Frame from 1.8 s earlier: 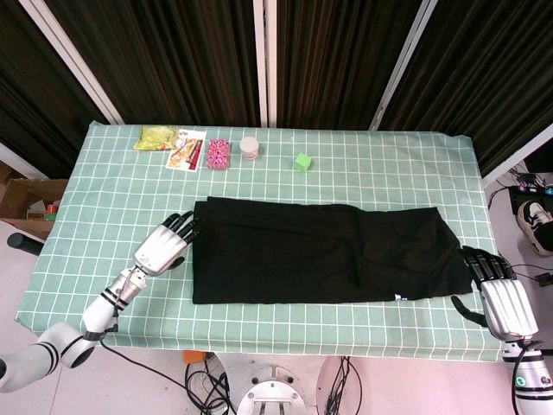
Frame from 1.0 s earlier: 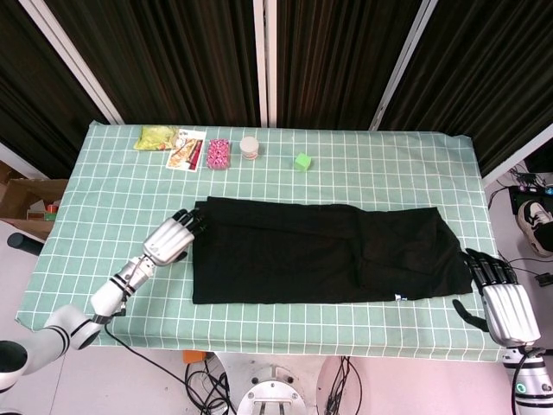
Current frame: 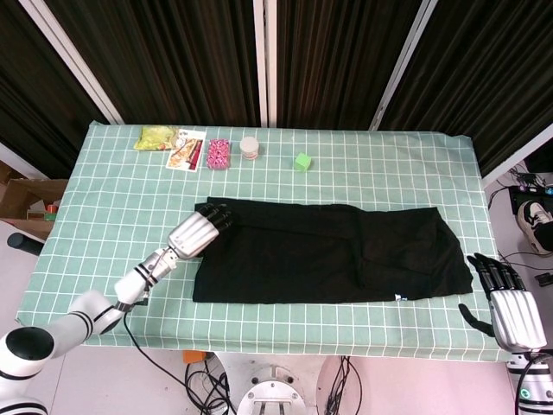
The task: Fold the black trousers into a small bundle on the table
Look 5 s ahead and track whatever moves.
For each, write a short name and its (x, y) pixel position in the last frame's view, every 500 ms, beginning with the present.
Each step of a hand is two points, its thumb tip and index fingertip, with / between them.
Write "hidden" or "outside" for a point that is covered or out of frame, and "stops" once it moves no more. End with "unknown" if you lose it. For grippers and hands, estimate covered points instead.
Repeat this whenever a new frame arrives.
black trousers: (327, 252) (328, 252) (327, 252) (326, 252) (268, 250) (223, 247) (240, 247) (281, 246) (289, 246) (292, 246) (298, 246)
left robot hand: (213, 243)/(232, 223) (217, 246)/(233, 230) (213, 246)/(228, 232) (210, 246)/(224, 232) (152, 238)/(165, 223) (112, 230)/(124, 212) (160, 220)/(173, 199) (274, 221)/(287, 204) (327, 220)/(334, 206) (341, 227)/(347, 214) (354, 236)/(362, 222)
right robot hand: (461, 304)/(467, 257) (459, 306)/(466, 258) (457, 306)/(465, 259) (458, 305)/(465, 258) (451, 306)/(457, 259) (447, 307)/(452, 260) (455, 310)/(462, 263) (464, 310)/(474, 264) (468, 310)/(480, 264) (474, 311)/(486, 265) (476, 311)/(489, 265)

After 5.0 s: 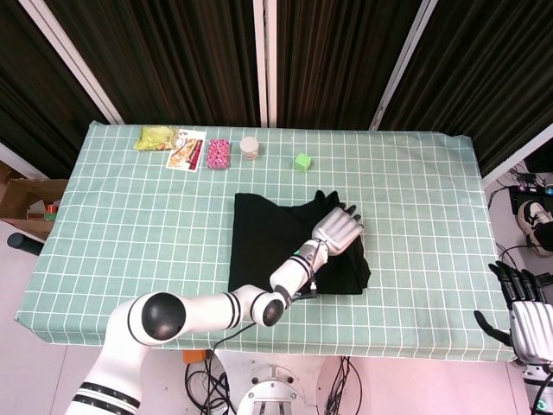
black trousers: (298, 246) (299, 247) (298, 247) (298, 247) (299, 247) (299, 246) (299, 246) (302, 246) (304, 246) (313, 247) (315, 247)
left robot hand: (354, 236)/(362, 222) (317, 246)/(345, 200) (216, 259)/(231, 213) (188, 273)/(200, 227) (182, 276)/(193, 231) (179, 276)/(190, 230) (180, 277)/(192, 232) (179, 278)/(191, 233) (179, 278)/(190, 233) (178, 278)/(189, 233) (195, 274)/(209, 239)
right robot hand: (476, 311)/(489, 265) (451, 305)/(456, 259) (372, 271)/(355, 238) (339, 249)/(318, 217) (353, 241)/(337, 208) (354, 260)/(336, 230) (367, 288)/(348, 263) (385, 293)/(369, 272) (377, 297)/(360, 277) (379, 295)/(365, 277) (391, 288)/(375, 264)

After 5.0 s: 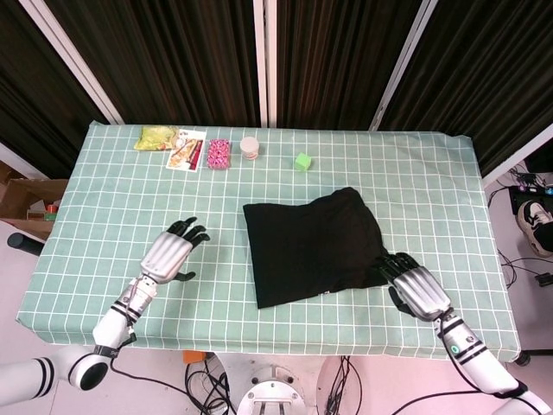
black trousers: (315, 247) (315, 247) (316, 246) (314, 246) (253, 249) (226, 249) (238, 248) (250, 245) stops
left robot hand: (195, 274)/(209, 239) (241, 271)/(261, 242) (254, 267)/(272, 245) (263, 266)/(277, 251) (196, 260)/(209, 238) (184, 251)/(196, 233) (233, 249)/(244, 234) (273, 246)/(282, 231) (276, 237)/(283, 223) (254, 246)/(271, 205) (255, 257)/(263, 214)
right robot hand: (391, 288)/(375, 264) (423, 278)/(409, 248) (426, 279)/(413, 249) (427, 279)/(415, 249) (418, 282)/(405, 251) (418, 285)/(405, 254) (426, 287)/(414, 256) (433, 288)/(422, 257) stops

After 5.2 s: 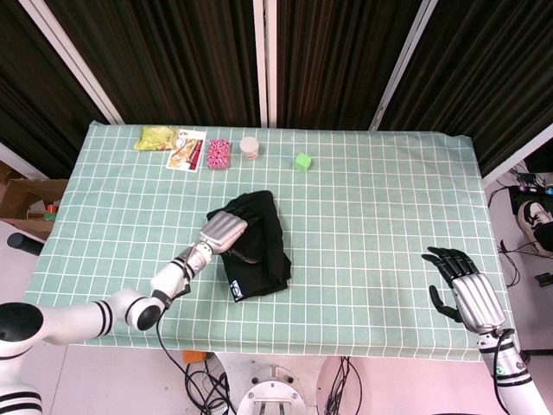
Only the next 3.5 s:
left robot hand: (258, 261)/(260, 220) (261, 276)/(264, 230) (271, 328)/(285, 282) (281, 333)/(296, 289) (286, 312)/(299, 266) (282, 302)/(292, 259) (245, 289)/(251, 243) (120, 256)/(115, 208)
right robot hand: (431, 286)/(422, 255) (435, 289)/(426, 258) (436, 290)/(427, 259) (439, 291)/(430, 260) (441, 292)/(432, 261) (443, 293)/(434, 262) (450, 290)/(446, 255) (465, 285)/(474, 235)

